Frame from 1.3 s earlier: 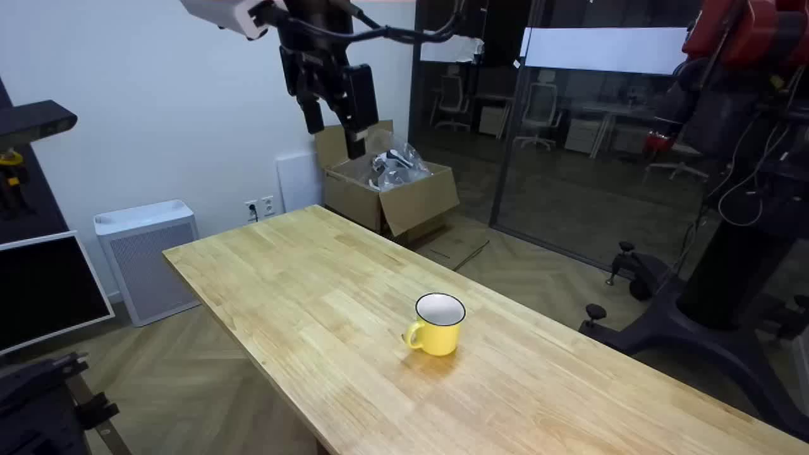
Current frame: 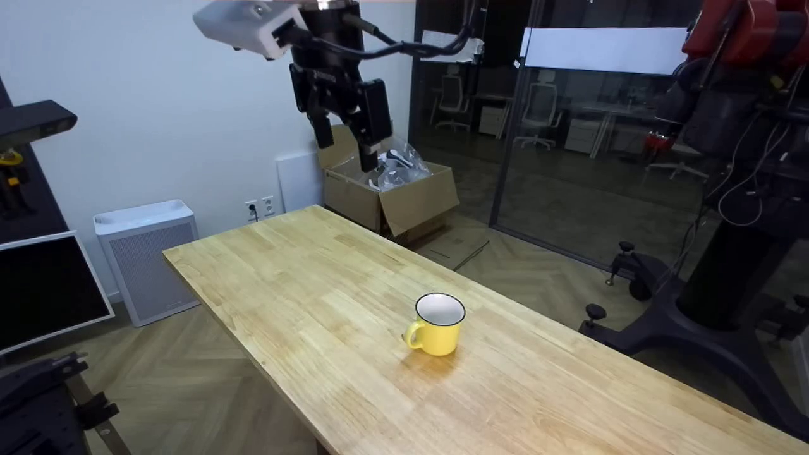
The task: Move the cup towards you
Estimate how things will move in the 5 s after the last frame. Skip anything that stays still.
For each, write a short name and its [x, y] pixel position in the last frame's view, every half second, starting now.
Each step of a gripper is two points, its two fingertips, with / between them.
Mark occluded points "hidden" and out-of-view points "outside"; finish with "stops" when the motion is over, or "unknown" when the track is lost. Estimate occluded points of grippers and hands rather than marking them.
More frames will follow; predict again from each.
gripper: [370, 167]/[329, 146] [409, 225]/[363, 206] [427, 268]/[379, 247] [433, 275]/[385, 254] [439, 301]/[392, 282] [445, 307]/[400, 292] [436, 302]/[394, 288] [435, 311]/[394, 296] [436, 321]/[395, 306] [437, 329]/[404, 318] [434, 329]/[423, 326]

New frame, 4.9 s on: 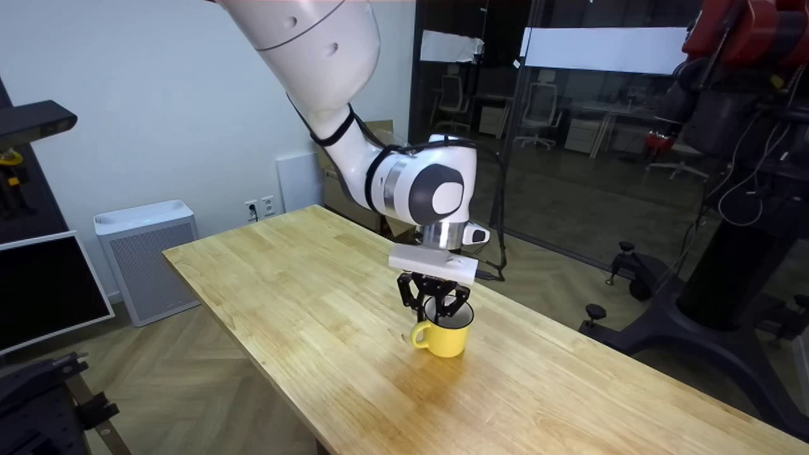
yellow mug with black rim: [445, 327] [446, 335] [448, 343] [447, 351] [440, 360] [407, 371] [389, 389] [388, 397] stops
gripper: [435, 330]/[420, 326] [432, 328]/[427, 327] [432, 329]/[427, 327] [429, 350]/[423, 348] [419, 350]/[413, 349] [389, 357]/[383, 355] [371, 375]/[366, 372] [369, 384]/[364, 381] [378, 385]/[365, 377] [404, 370]/[367, 353] [424, 337]/[379, 322]

